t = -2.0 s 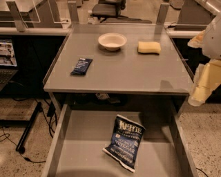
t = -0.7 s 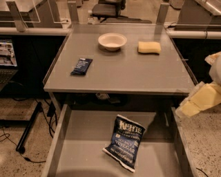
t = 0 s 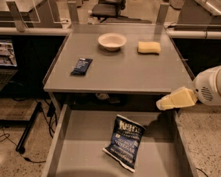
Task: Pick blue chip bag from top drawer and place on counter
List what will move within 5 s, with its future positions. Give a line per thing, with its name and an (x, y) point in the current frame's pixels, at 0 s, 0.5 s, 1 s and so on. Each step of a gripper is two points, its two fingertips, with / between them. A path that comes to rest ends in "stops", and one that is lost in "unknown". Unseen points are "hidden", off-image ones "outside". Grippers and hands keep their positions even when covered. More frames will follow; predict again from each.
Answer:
blue chip bag: (125, 143) (125, 143) (125, 143) (125, 143) (125, 143) (125, 143) (125, 143) (125, 143) (125, 143) (122, 143) (115, 145)
robot gripper: (159, 107)/(159, 103) (158, 108)/(157, 104) (150, 125)/(149, 121) (142, 146)/(140, 142) (138, 156)/(137, 151) (135, 157)/(134, 153) (126, 163)/(126, 159) (117, 160)/(117, 157) (107, 160)/(108, 156) (103, 159)/(104, 154) (106, 155)/(109, 150)

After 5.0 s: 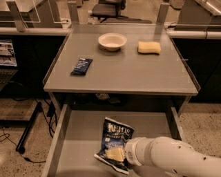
blue chip bag: (115, 145) (115, 145) (115, 144) (112, 137) (105, 115) (105, 112) (104, 116) (110, 111) (126, 99) (143, 88) (149, 80)
robot gripper: (106, 155)/(109, 150) (108, 152)/(111, 148) (109, 150)/(112, 147) (108, 142)/(112, 137) (100, 122)/(108, 111) (102, 120)/(112, 106) (102, 124)/(112, 110) (106, 119)/(117, 106) (121, 106)/(133, 93) (137, 94)/(149, 84) (142, 86)/(154, 77)

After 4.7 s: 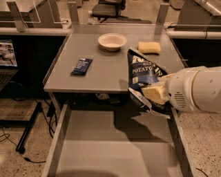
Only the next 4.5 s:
blue chip bag: (149, 84) (149, 78) (149, 72) (147, 64) (145, 58) (146, 58) (147, 58) (148, 59) (146, 62) (143, 67)
robot gripper: (142, 90)/(154, 81) (142, 84)/(154, 75) (142, 77)/(154, 69) (141, 69)/(152, 63) (140, 63)/(149, 57) (141, 62)/(149, 57) (142, 62)/(150, 57) (143, 63)/(151, 58) (141, 64)/(149, 58) (138, 67)/(146, 57)

